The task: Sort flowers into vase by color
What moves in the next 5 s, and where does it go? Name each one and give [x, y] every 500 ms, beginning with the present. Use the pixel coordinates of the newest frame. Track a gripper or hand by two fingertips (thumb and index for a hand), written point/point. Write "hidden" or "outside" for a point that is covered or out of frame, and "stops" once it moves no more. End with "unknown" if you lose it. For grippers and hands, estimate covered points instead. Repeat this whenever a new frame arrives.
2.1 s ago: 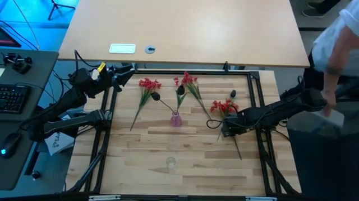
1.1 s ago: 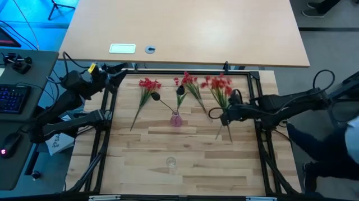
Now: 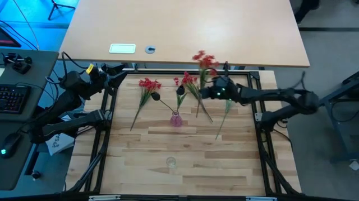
red flower bunch: [204, 74] [178, 76] [173, 87] stops
black tulip: [227, 109] [227, 109] [227, 109] [227, 109] [227, 109] [227, 109] [227, 109] [227, 109] [225, 103] [200, 94] [177, 110]
robot's left gripper: [126, 65]/[128, 72] [126, 66]/[127, 70] [126, 66]/[127, 71] [126, 66]/[128, 71] [128, 68]/[130, 74] [129, 69]/[132, 75] [130, 72]/[133, 77] [129, 71]/[133, 77] [122, 68]/[123, 74] [116, 68]/[116, 75] [117, 69]/[115, 74]
robot's right gripper: [199, 91]/[199, 91] [178, 91]/[179, 90] [189, 99]/[194, 93] [213, 115]/[220, 111] [216, 118]/[223, 119] [225, 111]/[232, 113] [225, 111]/[231, 113] [225, 112]/[231, 113] [224, 102]/[224, 102] [196, 103]/[196, 103] [173, 108]/[173, 108]

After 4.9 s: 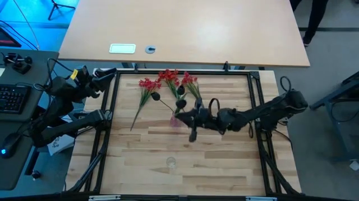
black tulip: [178, 114] [177, 100] [179, 98] [177, 99] [178, 106] [183, 108] stops
robot's right gripper: [175, 114]/[175, 114] [174, 96]/[174, 96] [176, 97]/[176, 97] [174, 98]/[174, 98] [173, 103]/[175, 98] [176, 106]/[181, 95] [197, 98]/[202, 86] [214, 119]/[222, 114] [207, 108]/[212, 105] [199, 108]/[205, 105] [206, 108]/[207, 108]

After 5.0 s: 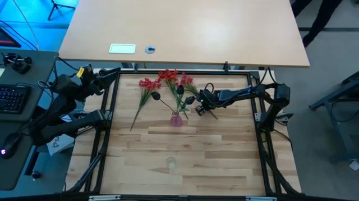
pinkish-red flower bunch: [193, 90] [207, 75] [222, 58] [189, 108] [173, 133] [168, 141] [165, 147] [166, 144] [179, 137] [188, 155] [191, 152]
robot's right gripper: [206, 108]/[207, 108] [215, 93]/[215, 93] [211, 94]/[211, 94] [184, 130]/[184, 130] [172, 149]/[172, 149] [168, 154]/[168, 154] [166, 158]/[166, 158] [170, 157]/[170, 157] [172, 162]/[174, 153] [175, 173]/[175, 161] [179, 171]/[179, 159]

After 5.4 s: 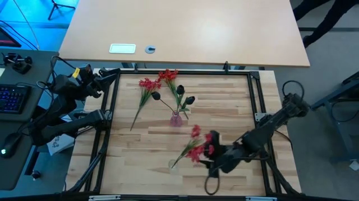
pinkish-red flower bunch: [194, 149] [190, 150] [186, 151] [181, 149] [174, 145] [171, 143] stops
pinkish-red flower bunch: [145, 97] [145, 97] [145, 97] [145, 97] [145, 97] [145, 97] [145, 97] [145, 97] [147, 97] [140, 78] [131, 72]
robot's left gripper: [121, 70]/[118, 75] [121, 69]/[118, 75] [121, 70]/[118, 75] [121, 71]/[119, 75] [130, 77]/[132, 81] [119, 98]/[127, 100] [130, 103]/[138, 106] [137, 104]/[145, 108] [141, 108]/[142, 108] [140, 94]/[140, 94] [125, 73]/[125, 73]
robot's right gripper: [197, 160]/[197, 149] [185, 171]/[183, 159] [199, 189]/[196, 179] outside/[229, 196] [231, 183]/[234, 173] [230, 132]/[237, 126] [230, 132]/[237, 125] [229, 132]/[236, 126] [225, 136]/[233, 130] [220, 141]/[226, 135] [220, 142]/[226, 135]

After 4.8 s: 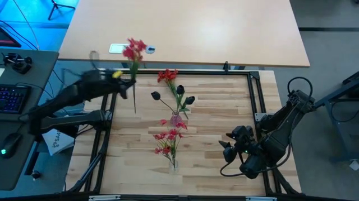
pinkish-red flower bunch: [134, 64] [127, 83] [120, 102] [113, 121] [141, 140] [163, 144] [173, 146] [170, 154] [163, 166] stops
robot's left gripper: [135, 81]/[135, 81] [122, 84]/[122, 84] [130, 113]/[130, 113] [125, 143]/[125, 143] [154, 162]/[154, 162] [173, 155]/[173, 155] [177, 154]/[177, 154] [172, 155]/[175, 161] [163, 161]/[168, 174] [156, 154]/[161, 169] [139, 128]/[146, 142]
robot's right gripper: [219, 141]/[226, 134] [219, 142]/[226, 135] [215, 146]/[221, 140] [216, 149]/[222, 143] [216, 150]/[222, 143] [219, 155]/[224, 147] [220, 158]/[224, 150] [220, 159]/[224, 151] [220, 159]/[224, 151] [220, 159]/[224, 151] [216, 155]/[221, 148]

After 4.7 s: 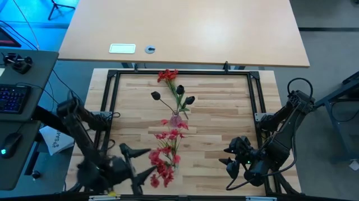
red flower bunch: [173, 87] [173, 87] [173, 87] [173, 87] [173, 87] [173, 87] [173, 87] [173, 87] [175, 87] [185, 86] [196, 83]
human hand: outside outside outside outside [310, 7]/[306, 11] [322, 9]/[321, 14] outside outside outside outside outside
robot's left gripper: [152, 150]/[158, 165] [136, 116]/[143, 127] [146, 117]/[147, 120] [149, 99]/[153, 103] [145, 90]/[147, 93] [143, 87]/[146, 88] [141, 82]/[143, 81] [141, 83]/[143, 81] [142, 83]/[144, 81] [141, 82]/[141, 81] [138, 79]/[139, 78]
robot's right gripper: [220, 159]/[224, 151] [210, 154]/[216, 146] [208, 145]/[214, 138] [204, 127]/[211, 121] [193, 120]/[199, 119] [189, 101]/[194, 100] [177, 97]/[182, 96] [174, 102]/[180, 99] [180, 99]/[181, 99] [199, 92]/[199, 92] [203, 108]/[203, 108]

